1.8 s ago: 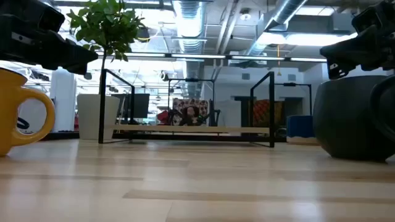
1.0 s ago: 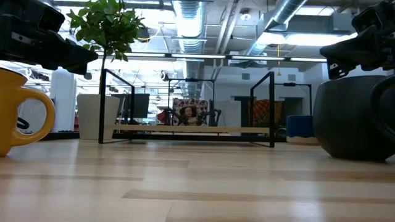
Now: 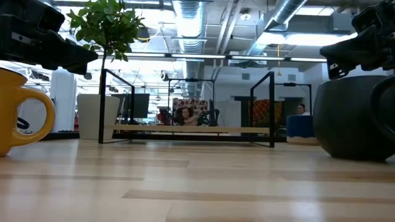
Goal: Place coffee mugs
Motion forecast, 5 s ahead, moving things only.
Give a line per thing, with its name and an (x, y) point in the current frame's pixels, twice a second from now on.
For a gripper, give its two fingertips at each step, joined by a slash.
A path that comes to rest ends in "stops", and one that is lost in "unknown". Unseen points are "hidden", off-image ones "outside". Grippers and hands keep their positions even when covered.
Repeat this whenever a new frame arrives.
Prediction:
blue mug with tan base: (305, 130) (305, 130) (305, 130) (305, 130) (305, 130) (305, 130) (305, 130) (305, 130) (305, 130) (305, 130) (300, 113)
robot's right gripper: (323, 53)/(320, 55) (323, 53)/(320, 55) (323, 53)/(320, 55) (323, 53)/(320, 55) (323, 53)/(320, 55) (323, 53)/(320, 55) outside (299, 40)/(306, 45) (304, 100)/(322, 103) (307, 121)/(326, 121) (314, 126)/(325, 125)

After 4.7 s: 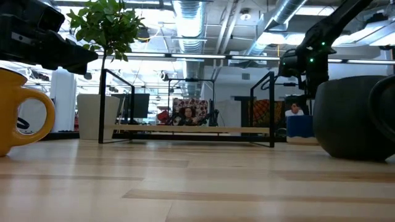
blue mug with tan base: (305, 130) (297, 101) (289, 72) (250, 28) (220, 53) (224, 94) (227, 104) (228, 110) stops
robot's right gripper: (309, 125)/(328, 124) (318, 124)/(320, 124) (310, 87)/(312, 87) (256, 28)/(257, 29) (220, 51)/(221, 51) (218, 85)/(217, 85) (222, 99)/(221, 99) (220, 102)/(219, 100) (220, 102)/(219, 100) (216, 86)/(217, 84) (215, 9)/(216, 21)

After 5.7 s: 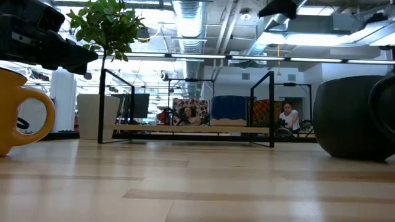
yellow mug: (17, 112) (17, 112) (17, 112) (17, 112) (17, 112) (15, 113) (96, 90) (180, 75) (187, 102) (192, 109) (195, 109)
robot's left gripper: (96, 59)/(96, 59) (101, 18)/(101, 18) outside (24, 31)/(2, 14) (22, 91)/(0, 84) (1, 107)/outside (110, 25)/(110, 25) (177, 75)/(177, 75) (180, 94)/(180, 94) (185, 101)/(185, 101) (183, 101)/(187, 101)
robot's right gripper: outside/(258, 13) outside outside outside outside outside stops

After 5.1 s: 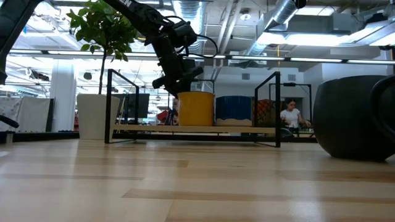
rounded dark gray mug: (357, 118) (357, 118) (357, 118) (357, 118) (357, 118) (357, 118) (357, 118) (292, 59) (220, 37) (189, 72) (181, 100)
robot's left gripper: (183, 101)/(188, 101) (189, 83)/(196, 81) (185, 16)/(189, 6) outside outside outside outside outside outside outside outside
robot's right gripper: outside outside outside outside outside/(305, 24) (352, 86)/(362, 92) (352, 114)/(359, 113) (304, 52)/(304, 53) (214, 29)/(215, 30) (201, 70)/(202, 71) (194, 103)/(195, 103)

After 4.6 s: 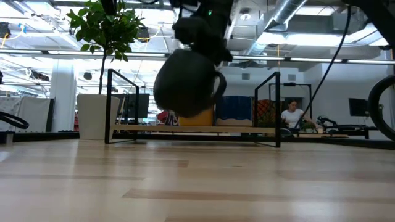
rounded dark gray mug: (187, 84) (179, 107) (176, 114) (166, 118) (167, 119) (167, 119) (167, 117) (163, 95) (159, 72) (156, 80) (153, 92)
robot's left gripper: outside outside outside outside outside (150, 8)/outside (153, 74)/(159, 68) (149, 111)/(156, 108) (153, 91)/(153, 91) (142, 67)/(142, 67) (148, 91)/(148, 91)
robot's right gripper: (199, 83)/(200, 83) (189, 105)/(190, 105) (188, 111)/(191, 111) (179, 107)/(190, 111) (186, 84)/(196, 90) (248, 55)/(257, 60) (267, 36)/(277, 46) (265, 41)/(275, 51) (263, 40)/(274, 50) (261, 39)/(272, 49) (258, 37)/(269, 47)

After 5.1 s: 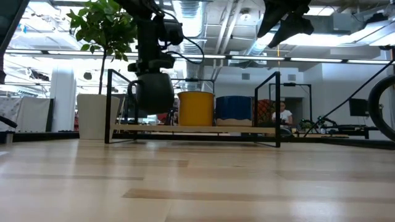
rounded dark gray mug: (152, 94) (152, 98) (152, 102) (152, 107) stops
robot's left gripper: (148, 92)/(148, 92) (153, 94)/(153, 94) (151, 102)/(151, 103) (153, 103)/(153, 103) (152, 99)/(152, 101) (159, 70)/(161, 71) (184, 9)/outside outside stops
robot's right gripper: (258, 37)/(269, 47) (258, 37)/(268, 47) (254, 34)/(264, 45) (254, 34)/(264, 44) (254, 34)/(264, 44) (253, 34)/(264, 44) (254, 34)/(264, 44) (246, 26)/(255, 37) (241, 20)/(250, 33) outside/(270, 21) outside

